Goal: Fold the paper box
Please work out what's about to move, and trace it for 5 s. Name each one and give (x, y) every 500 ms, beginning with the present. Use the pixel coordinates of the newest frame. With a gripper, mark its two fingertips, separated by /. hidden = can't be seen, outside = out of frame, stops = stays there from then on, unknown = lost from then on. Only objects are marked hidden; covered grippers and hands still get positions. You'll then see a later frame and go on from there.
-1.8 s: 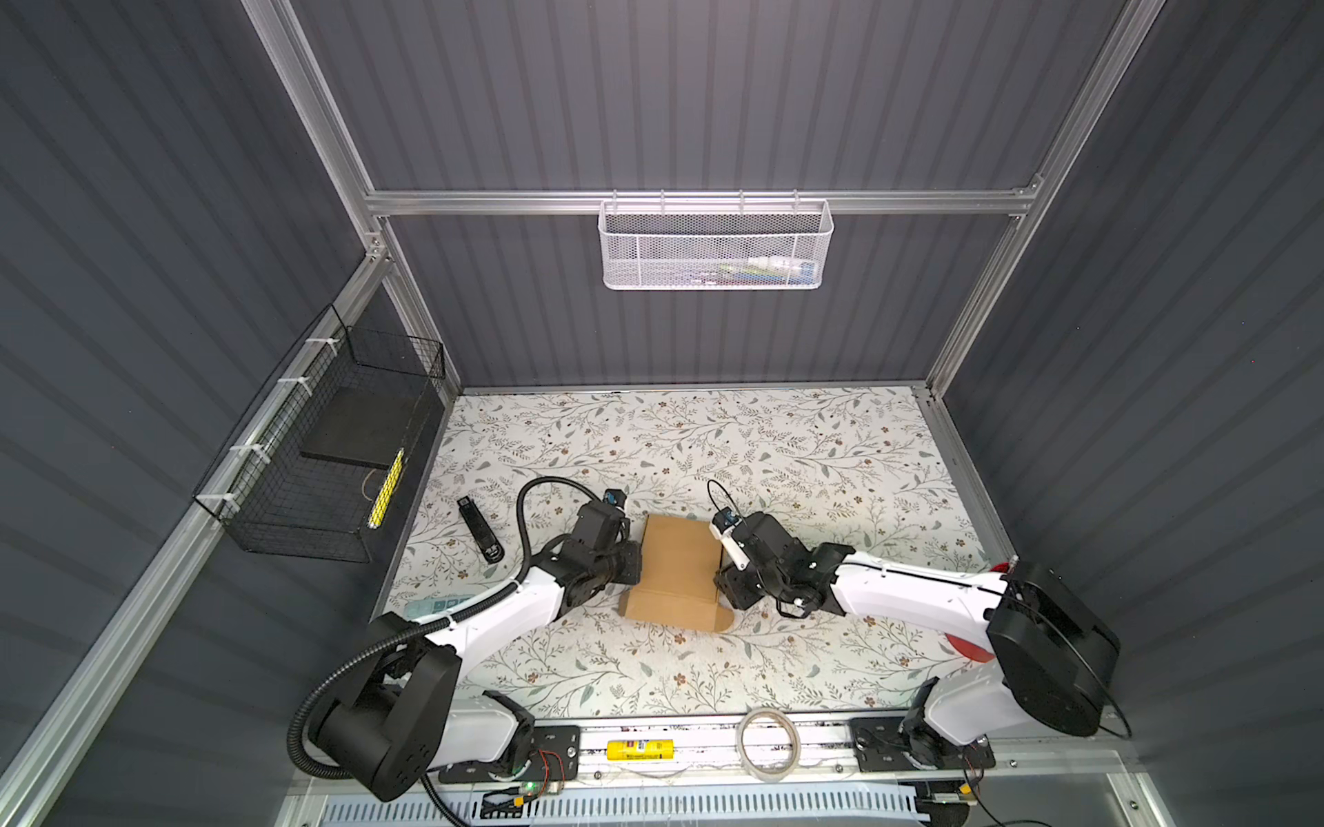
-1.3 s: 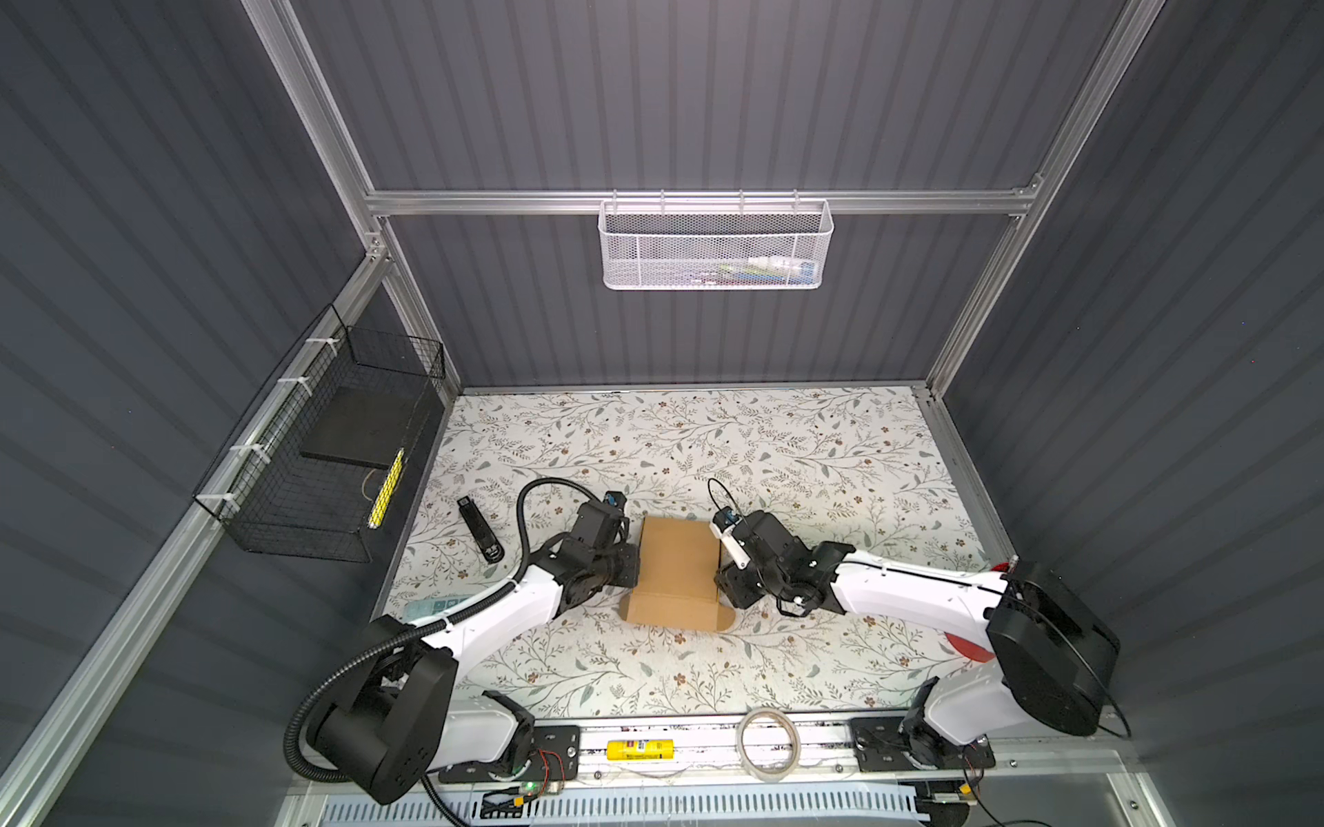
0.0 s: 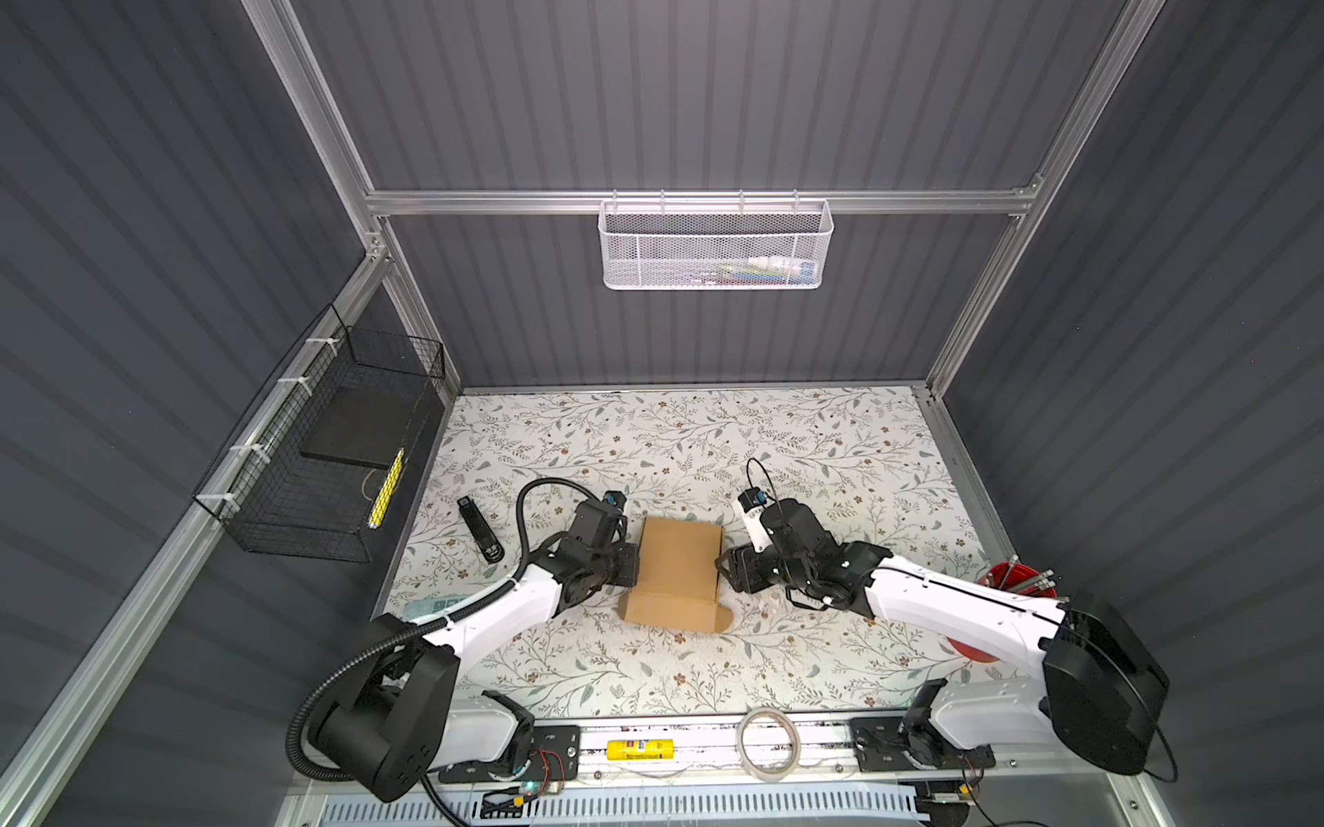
robot's left gripper: (629, 557)/(636, 558) (633, 556)/(635, 557) (632, 558)/(633, 558) (632, 558)/(633, 558) (633, 557)/(633, 557) (634, 557)/(635, 557) (640, 554)/(640, 554) (641, 553)/(642, 554) (641, 551)/(642, 551) (634, 550)/(642, 551) (631, 522)/(647, 523)
robot's right gripper: (717, 563)/(743, 554) (717, 563)/(744, 556) (722, 568)/(754, 569) (711, 559)/(740, 568) (705, 559)/(727, 574) (695, 559)/(711, 574) (689, 555)/(703, 570) stops

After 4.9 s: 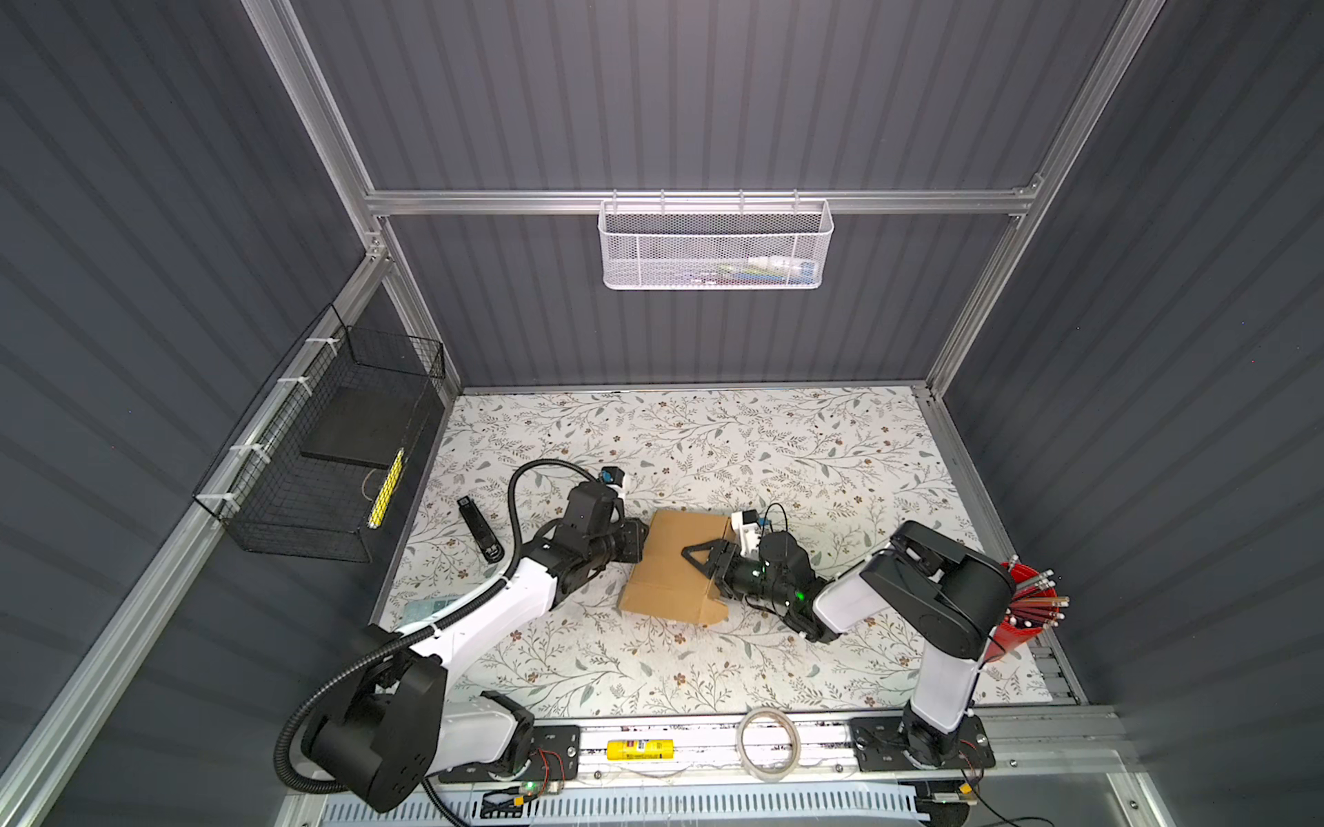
brown cardboard box: (681, 566) (686, 559) (700, 553) (722, 546) (741, 539) (745, 532) (745, 526) (745, 519) (740, 514) stops
robot's left gripper: (632, 529)/(647, 530) (628, 513)/(651, 515) (633, 511)/(658, 514) (643, 508)/(670, 512) (660, 505)/(685, 513) (675, 500)/(694, 515) (686, 506)/(697, 517) (697, 502)/(701, 507) (708, 502)/(706, 501) (708, 501)/(706, 498) (718, 498)/(716, 495)
robot's right gripper: (683, 553)/(693, 566) (687, 545)/(697, 556) (700, 537)/(712, 547) (723, 534)/(736, 541) (743, 524)/(754, 531) (759, 511)/(767, 516) (759, 513)/(764, 516) (750, 503)/(754, 506) (746, 495)/(749, 499) (744, 491)/(745, 495) (742, 485)/(743, 490)

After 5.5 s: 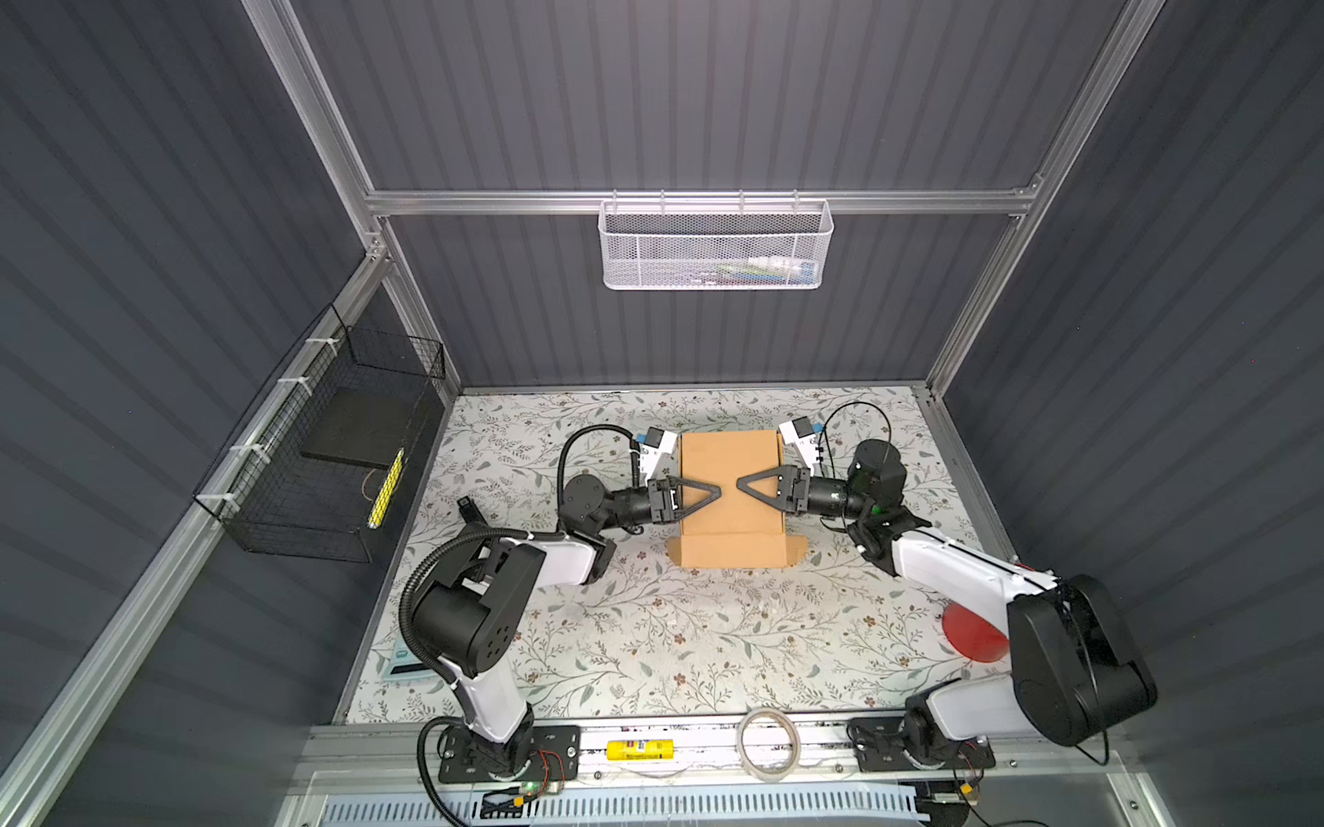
brown cardboard box: (732, 500) (731, 500) (730, 498) (730, 498) (721, 489) (710, 483) (698, 474) (695, 472) (699, 473) (695, 506) (693, 512)
robot's left gripper: (722, 496)/(720, 492) (722, 493)/(721, 490) (722, 490)/(721, 487) (723, 490)/(722, 487) (713, 482)/(712, 478) (697, 477)/(695, 469) (688, 479)/(685, 462) (688, 480)/(684, 458) (684, 481)/(686, 456) (676, 513)/(683, 485) (674, 514)/(685, 486)
robot's right gripper: (737, 484)/(738, 488) (735, 484)/(736, 487) (735, 482)/(736, 485) (736, 482)/(739, 485) (760, 483)/(766, 484) (780, 493)/(795, 488) (789, 503)/(812, 492) (786, 513)/(811, 497) (779, 528)/(803, 503) (762, 556)/(785, 520) (739, 560)/(761, 521)

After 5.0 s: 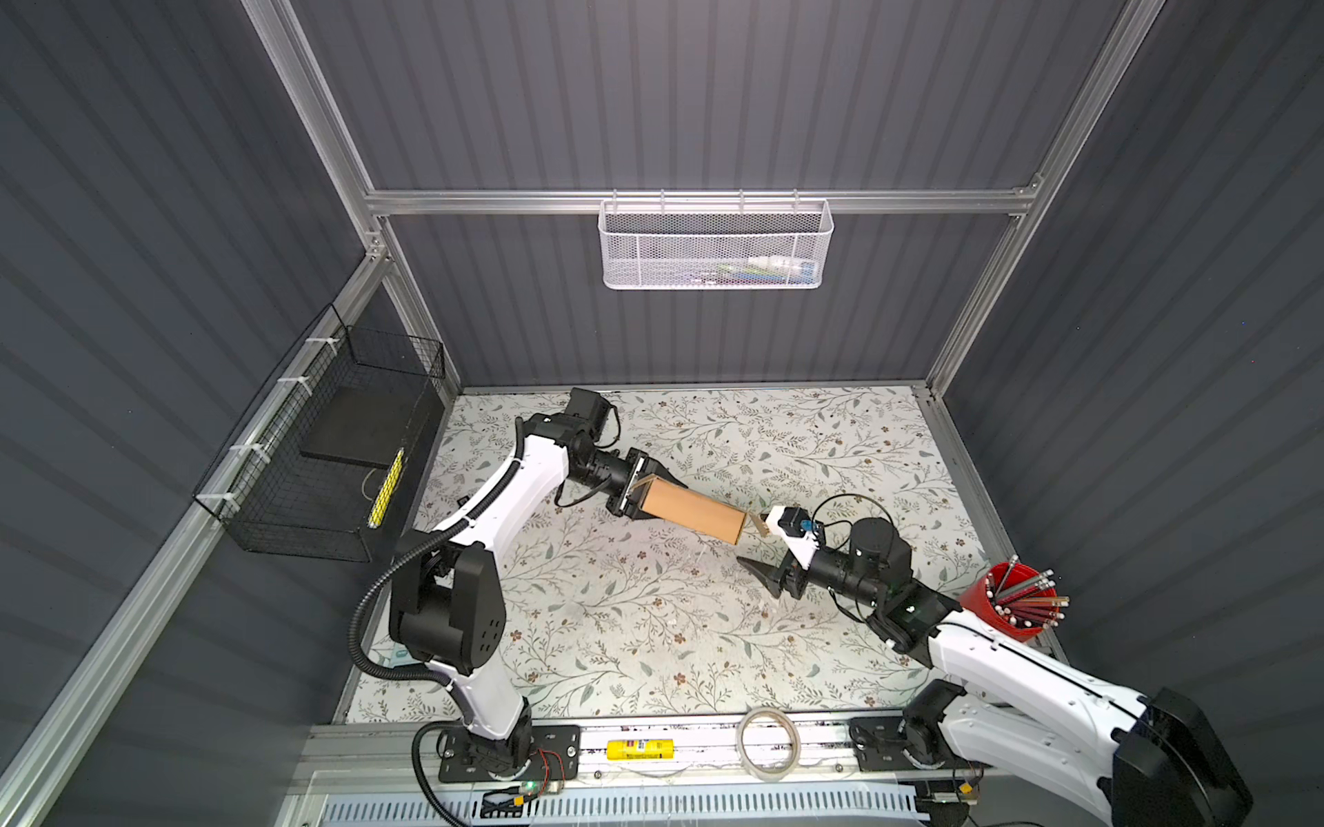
robot's left gripper: (674, 516)/(685, 488) (672, 522)/(684, 495) (672, 524)/(684, 497) (673, 520)/(685, 493) (673, 522)/(686, 496) (673, 521)/(686, 495) (673, 519)/(686, 492) (672, 519)/(685, 492) (672, 519)/(685, 493) (667, 520)/(683, 490) (640, 505)/(655, 473)
robot's right gripper: (739, 558)/(761, 518) (732, 558)/(752, 512) (719, 562)/(737, 514) (706, 557)/(722, 510) (696, 557)/(713, 510) (695, 549)/(711, 507) (697, 539)/(713, 504) stops

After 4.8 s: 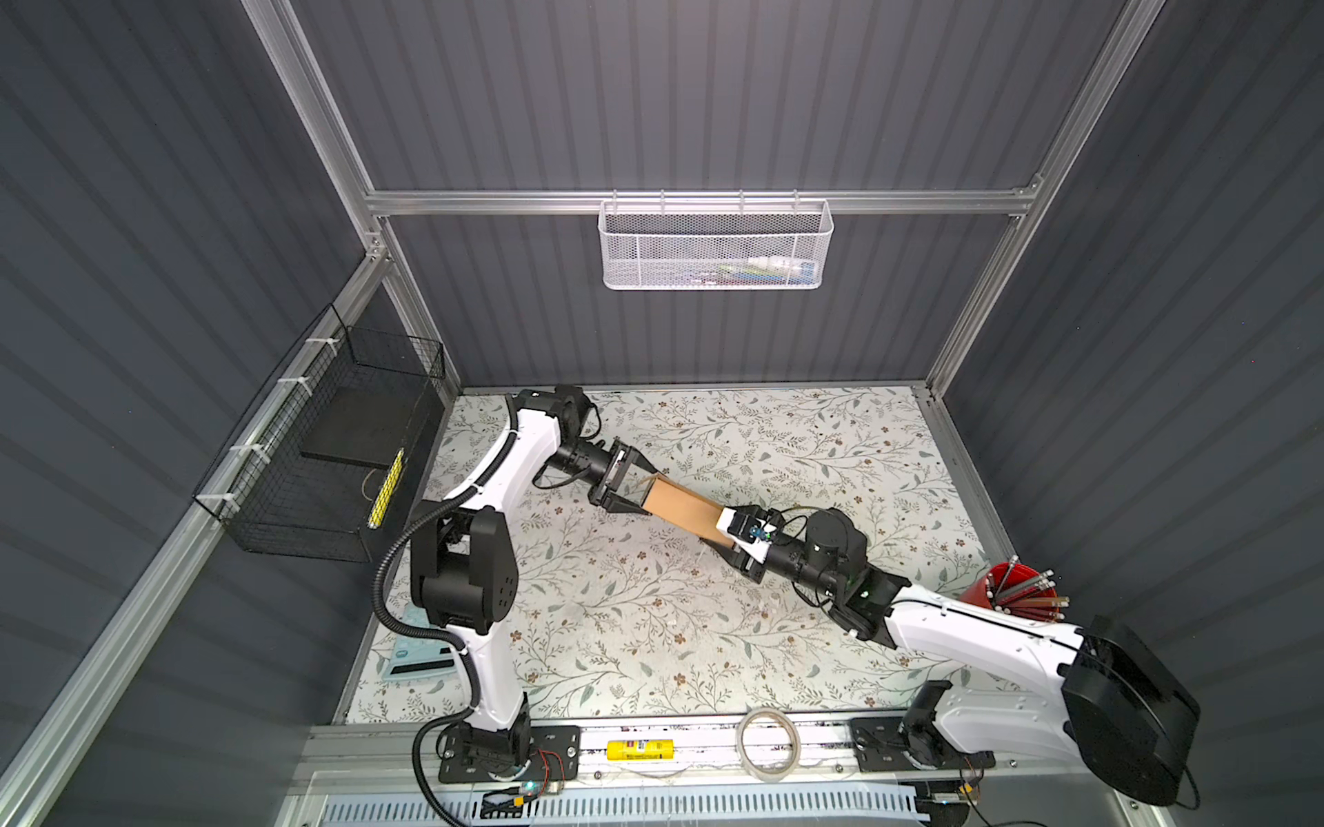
brown cardboard box: (691, 513) (695, 516) (698, 518) (701, 526) (703, 535) stops
robot's left gripper: (651, 511)/(667, 479) (615, 500)/(630, 470) (591, 491)/(611, 467) (588, 467)/(606, 448) (595, 455)/(613, 444) (617, 474)/(636, 473) (624, 505)/(643, 509) (638, 512)/(655, 518) (644, 504)/(656, 509) (654, 513)/(663, 515) (661, 514)/(666, 516)
robot's right gripper: (702, 537)/(715, 508) (706, 537)/(720, 508) (709, 544)/(723, 516) (713, 557)/(726, 530) stops

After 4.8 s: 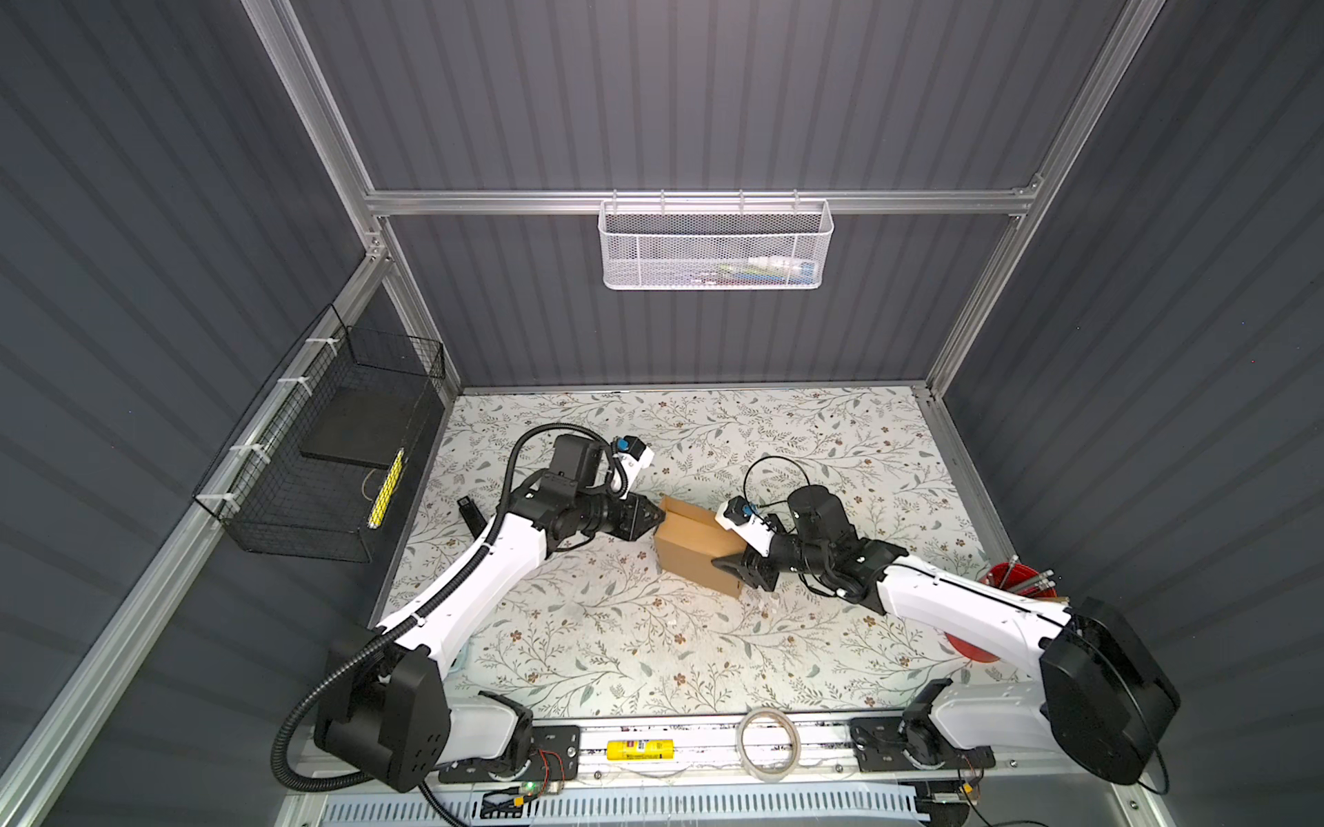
robot's right gripper: (714, 562)/(724, 537) (714, 561)/(724, 537) (713, 559)/(723, 535) (714, 557)/(724, 534) (714, 557)/(724, 533) (714, 557)/(724, 533) (713, 556)/(724, 531) (713, 553)/(726, 523) (718, 553)/(733, 523) (727, 553)/(744, 524) (736, 558)/(755, 529)

